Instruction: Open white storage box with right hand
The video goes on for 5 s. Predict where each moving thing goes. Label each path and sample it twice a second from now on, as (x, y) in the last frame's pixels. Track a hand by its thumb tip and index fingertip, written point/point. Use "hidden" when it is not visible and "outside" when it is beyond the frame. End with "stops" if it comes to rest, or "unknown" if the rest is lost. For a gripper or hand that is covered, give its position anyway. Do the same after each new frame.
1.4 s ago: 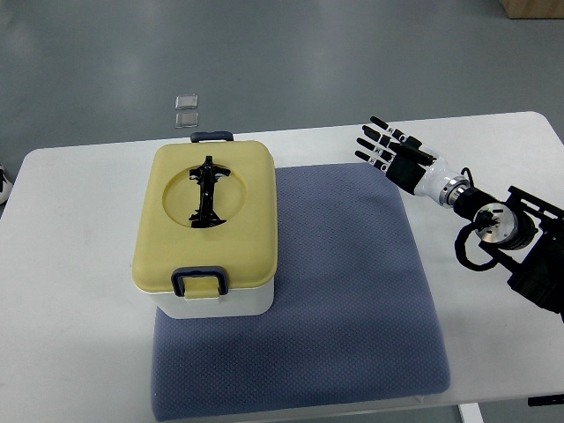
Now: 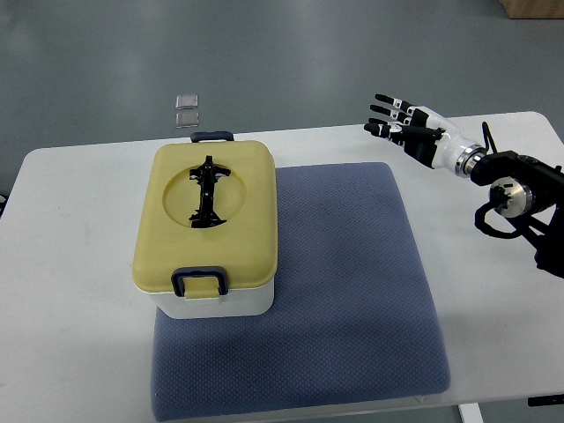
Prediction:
yellow box lid with black handle: (206, 216) (206, 216) (206, 216) (206, 216) (206, 216) (206, 216) (206, 216) (211, 214) (207, 197) (264, 169) (363, 134)
white and black robot hand: (374, 129)/(376, 97) (360, 99)/(345, 29) (324, 108)/(261, 51) (257, 145)/(174, 111) (242, 184)/(154, 164) (241, 198)/(158, 183) (237, 191)/(172, 182) (224, 183)/(201, 186) (226, 150)/(201, 152) (285, 120)/(261, 119) (384, 92)/(364, 86)

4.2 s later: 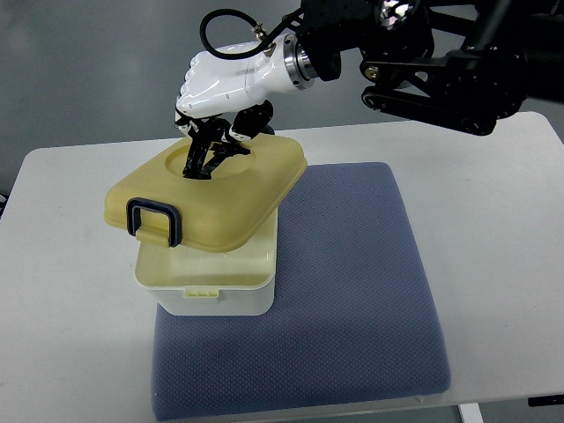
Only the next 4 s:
yellow box lid with black handle: (206, 190) (305, 155) (405, 119) (407, 168) (380, 208) (364, 228) stops
white and black robot hand: (227, 136)/(201, 137) (326, 108)/(304, 105) (426, 81)/(407, 73) (428, 136)/(410, 127) (399, 177)/(380, 170) (383, 201)/(336, 174) (410, 190)/(347, 149) (411, 158)/(371, 120) (382, 126)/(378, 94)

